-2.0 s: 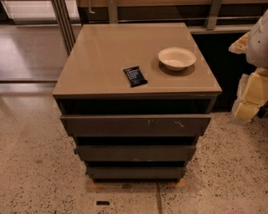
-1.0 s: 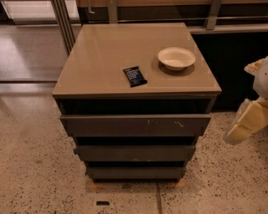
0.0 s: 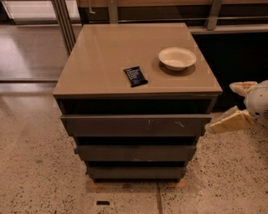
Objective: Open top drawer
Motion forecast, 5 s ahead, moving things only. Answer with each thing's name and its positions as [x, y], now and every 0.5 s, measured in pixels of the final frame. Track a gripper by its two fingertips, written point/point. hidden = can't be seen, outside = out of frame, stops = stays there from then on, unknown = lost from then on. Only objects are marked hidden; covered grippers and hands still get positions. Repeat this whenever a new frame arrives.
robot gripper with yellow fingers: [206, 128]/[230, 86] [211, 114]/[221, 98] [212, 113]/[215, 107] [210, 119]/[212, 115] [201, 120]/[202, 117] [195, 118]/[197, 115] [194, 120]/[196, 116] [186, 117]/[188, 114] [180, 115]/[182, 112] [174, 111]/[176, 108] [168, 107]/[170, 104]

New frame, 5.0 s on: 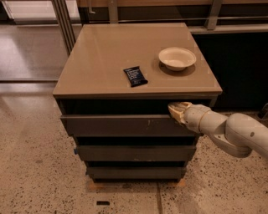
gray drawer: [136, 115] [136, 115] [136, 115] [137, 116] [138, 118] [136, 121] [136, 125] [137, 127] [137, 131] [136, 135] [136, 139]
robot gripper with yellow fingers: [168, 107]/[170, 104] [169, 106]/[171, 103] [170, 106]/[172, 103] [170, 106]/[172, 103] [173, 108]/[175, 105] [172, 110]/[174, 107] [175, 113]/[176, 110] [178, 121]/[180, 118] [182, 128]/[184, 126] [187, 135]/[189, 132] [192, 141]/[193, 138]

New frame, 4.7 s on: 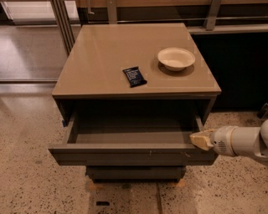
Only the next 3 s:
robot gripper with yellow fingers: [190, 138]/[191, 135] [193, 143]/[194, 140] [190, 140]/[191, 137] [185, 133]/[186, 130] [179, 126]/[180, 123] [179, 128]/[183, 123] [174, 132]/[186, 120]

